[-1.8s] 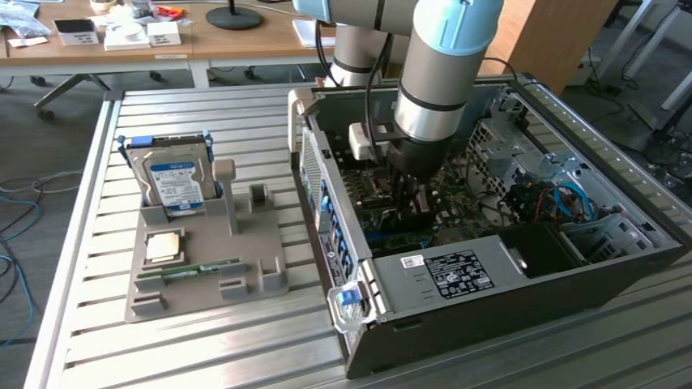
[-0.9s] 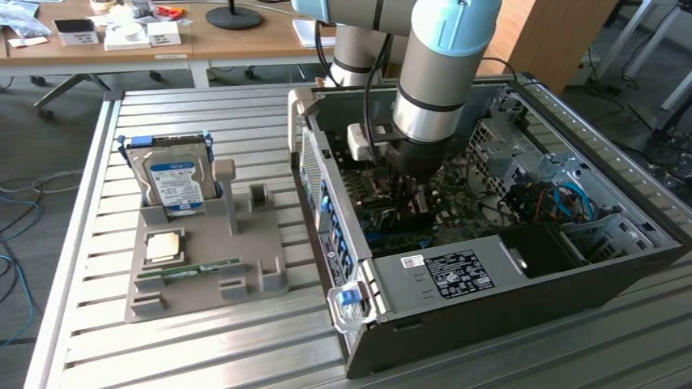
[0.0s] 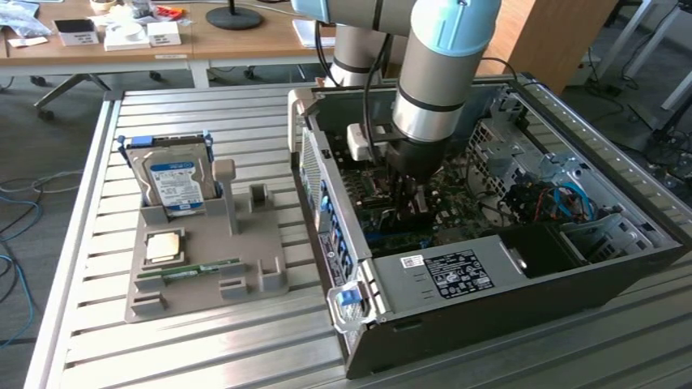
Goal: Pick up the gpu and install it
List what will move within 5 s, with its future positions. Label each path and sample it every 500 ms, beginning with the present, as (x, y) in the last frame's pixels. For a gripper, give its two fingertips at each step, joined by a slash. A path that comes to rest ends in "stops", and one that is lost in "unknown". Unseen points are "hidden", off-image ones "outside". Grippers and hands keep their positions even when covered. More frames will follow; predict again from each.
gripper: (393, 214)/(396, 223) (392, 211)/(398, 226) (392, 211)/(398, 226) (393, 207)/(399, 223) (395, 203)/(401, 218) (396, 198)/(402, 213) (397, 195)/(403, 211) (399, 188)/(406, 203) (401, 184)/(407, 199) stops

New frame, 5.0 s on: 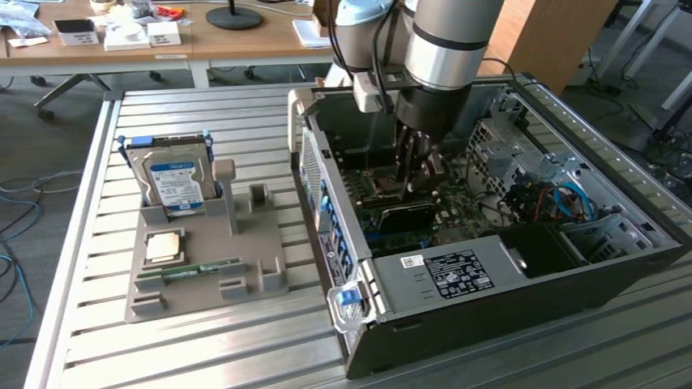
gripper: (401, 181)/(408, 197) (402, 179)/(408, 195) (403, 175)/(410, 191) (403, 174)/(410, 190) (403, 173)/(411, 188) stops

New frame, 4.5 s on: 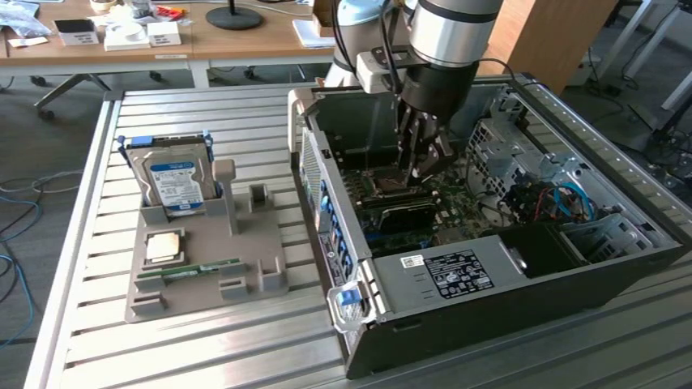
gripper: (404, 168)/(412, 183) (404, 168)/(412, 183) (404, 168)/(412, 183) (405, 172)/(410, 180) (407, 176)/(408, 176) (407, 176)/(407, 176) (407, 180)/(407, 181) (409, 182)/(409, 182) (410, 185)/(410, 186) stops

